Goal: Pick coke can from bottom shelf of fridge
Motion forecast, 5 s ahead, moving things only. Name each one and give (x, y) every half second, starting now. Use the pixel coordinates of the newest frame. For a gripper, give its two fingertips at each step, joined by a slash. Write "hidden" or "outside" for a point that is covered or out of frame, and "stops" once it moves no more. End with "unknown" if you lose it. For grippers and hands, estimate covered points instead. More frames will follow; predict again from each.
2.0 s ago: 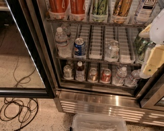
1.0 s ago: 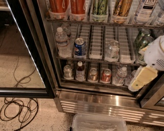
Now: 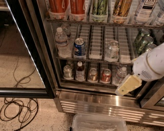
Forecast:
robot gripper with yellow fingers: (117, 94)/(132, 61) (104, 98)/(123, 73) (100, 91)/(124, 72) (97, 91)/(122, 75) (93, 93)/(117, 82) (94, 92)/(118, 84) (94, 91)/(119, 83) (91, 90)/(117, 84) (93, 88)/(120, 84) (93, 87)/(119, 84) (93, 85)/(120, 83)

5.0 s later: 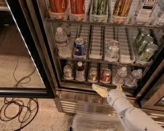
robot gripper with yellow fingers: (93, 85)/(120, 83) (91, 85)/(117, 84) (88, 85)/(113, 85) (88, 84)/(113, 85) (87, 84)/(113, 84) (88, 82)/(114, 84) (89, 80)/(116, 84) (92, 77)/(118, 83) (93, 77)/(119, 83) (94, 79)/(120, 84) (93, 82)/(119, 86)

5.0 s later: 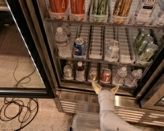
robot gripper with yellow fingers: (93, 82)/(119, 86) (95, 81)/(118, 85) (99, 79)/(114, 83) (102, 80)/(110, 81) (101, 80)/(111, 82) (99, 80)/(114, 83) (96, 79)/(117, 84) (96, 79)/(116, 84) (98, 79)/(115, 82) (99, 78)/(113, 81) (98, 78)/(112, 80)

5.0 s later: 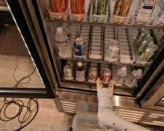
red coke can: (106, 75) (106, 75) (106, 75) (106, 75) (105, 75) (106, 75) (108, 75) (111, 75) (114, 74) (117, 77) (118, 80)
robot gripper with yellow fingers: (98, 78)/(112, 80) (98, 76)/(112, 78) (98, 73)/(112, 75) (99, 72)/(112, 73) (100, 72)/(111, 73) (100, 72)/(112, 74) (102, 72)/(115, 74) (105, 72)/(117, 74) (107, 71)/(120, 74) (112, 73)/(125, 76) (114, 76)/(127, 78)

